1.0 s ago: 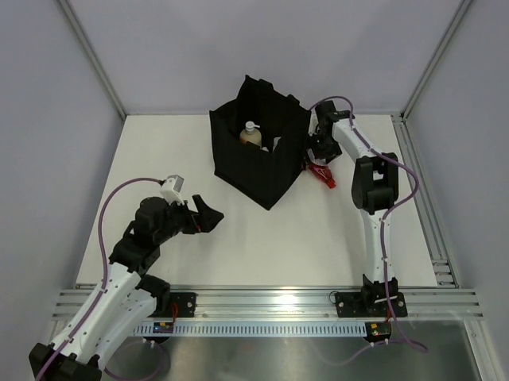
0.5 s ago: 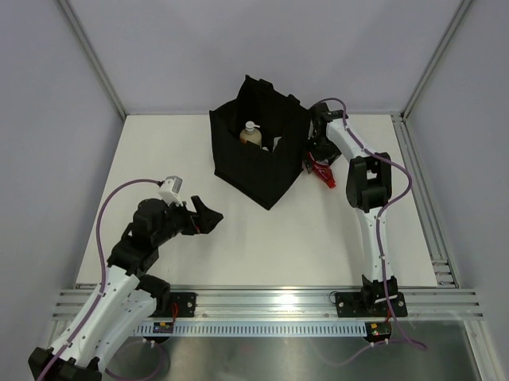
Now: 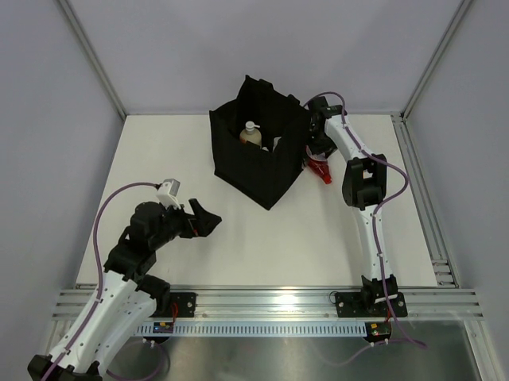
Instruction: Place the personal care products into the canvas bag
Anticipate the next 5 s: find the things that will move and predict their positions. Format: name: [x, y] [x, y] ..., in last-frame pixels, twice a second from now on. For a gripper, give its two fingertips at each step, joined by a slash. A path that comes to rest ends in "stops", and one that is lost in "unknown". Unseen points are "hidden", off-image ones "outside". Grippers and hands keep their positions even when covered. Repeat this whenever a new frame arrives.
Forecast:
red dish soap bottle: [316, 161] [317, 159] [325, 175] [332, 187] [333, 180] [328, 158] [332, 221] [339, 244] [339, 244] [339, 245] [346, 237]
robot's left gripper: [200, 218]/[220, 217] [201, 218]/[221, 217] [201, 217]/[221, 217] [202, 220]/[221, 221] [203, 221]/[221, 221] [203, 219]/[222, 220] [213, 220]/[229, 222] [217, 226]/[233, 228] stops
robot's right gripper: [305, 166]/[325, 158] [312, 161]/[321, 157] [332, 175]/[338, 174] [335, 194]/[340, 195] [339, 180]/[343, 182] [336, 148]/[338, 150] [333, 188]/[333, 188] [327, 237]/[337, 213] [327, 257]/[337, 232] [328, 253]/[338, 231] [332, 240]/[342, 226]

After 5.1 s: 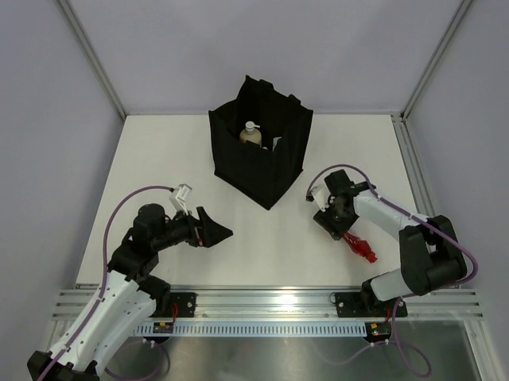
red dish soap bottle: [348, 236] [345, 225] [341, 213] [335, 197] [320, 134] [276, 93] [262, 112] [248, 138] stops
robot's left gripper: [217, 229]/[232, 231] [217, 229]/[232, 231] [220, 227]/[234, 230] [228, 230]/[241, 233] [228, 230]/[241, 233] [226, 227]/[240, 231] [223, 220]/[238, 224] [212, 217]/[230, 223] [201, 210]/[223, 217] [187, 205]/[213, 211] [182, 205]/[209, 211]
robot's right gripper: [334, 238]/[345, 226] [338, 221]/[347, 216] [333, 211]/[339, 209] [328, 198]/[332, 198] [318, 130]/[321, 131] [270, 77]/[273, 78] [260, 125]/[272, 121] [290, 104]/[311, 88] [344, 183]/[372, 176] [363, 190]/[394, 190] [376, 187]/[408, 192]

